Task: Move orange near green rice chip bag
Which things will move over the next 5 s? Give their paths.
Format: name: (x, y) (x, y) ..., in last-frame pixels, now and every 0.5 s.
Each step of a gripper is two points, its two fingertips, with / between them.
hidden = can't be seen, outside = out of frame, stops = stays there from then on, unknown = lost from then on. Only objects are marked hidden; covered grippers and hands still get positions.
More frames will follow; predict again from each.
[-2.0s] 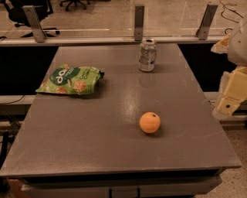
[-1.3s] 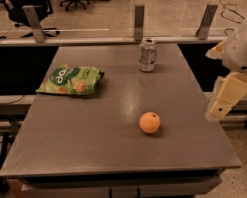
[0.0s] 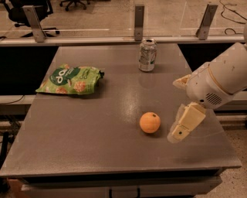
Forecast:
orange: (150, 123) (150, 123) (150, 123) (150, 121) (152, 114) (157, 100) (152, 99) (130, 92) (114, 89) (104, 87) (102, 85)
robot gripper: (171, 140)/(174, 83) (164, 146)/(168, 90) (154, 144)/(158, 100) (148, 134)/(150, 109) (148, 126)/(152, 105) (153, 112)/(157, 91) (148, 110)/(152, 89) (126, 103)/(130, 83) (110, 99)/(114, 81) (100, 96)/(105, 79) (98, 94)/(103, 78)

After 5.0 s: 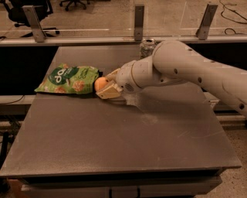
orange: (102, 85) (103, 83) (112, 82) (119, 86) (132, 87) (136, 88) (139, 88) (139, 88) (139, 88) (139, 87) (137, 85)
robot gripper: (98, 94)/(103, 78) (96, 100)/(109, 71) (95, 105)/(114, 61) (103, 105)/(124, 60) (124, 106)/(147, 59) (143, 110)/(167, 64) (149, 109)/(173, 67) (142, 107)/(165, 68) (134, 106)/(154, 69) (128, 99)/(143, 74) (127, 90)/(134, 77)

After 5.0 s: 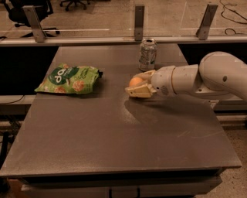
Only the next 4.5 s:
orange: (137, 85) (122, 83) (107, 84) (103, 87) (100, 90) stops
robot gripper: (127, 90)/(134, 77) (112, 88)/(119, 75) (97, 89)/(104, 76) (93, 93)/(100, 78) (89, 97)/(97, 81) (89, 110)/(105, 72) (90, 109)/(107, 72) (109, 105)/(127, 65) (143, 96)/(160, 51) (166, 90)/(182, 41)

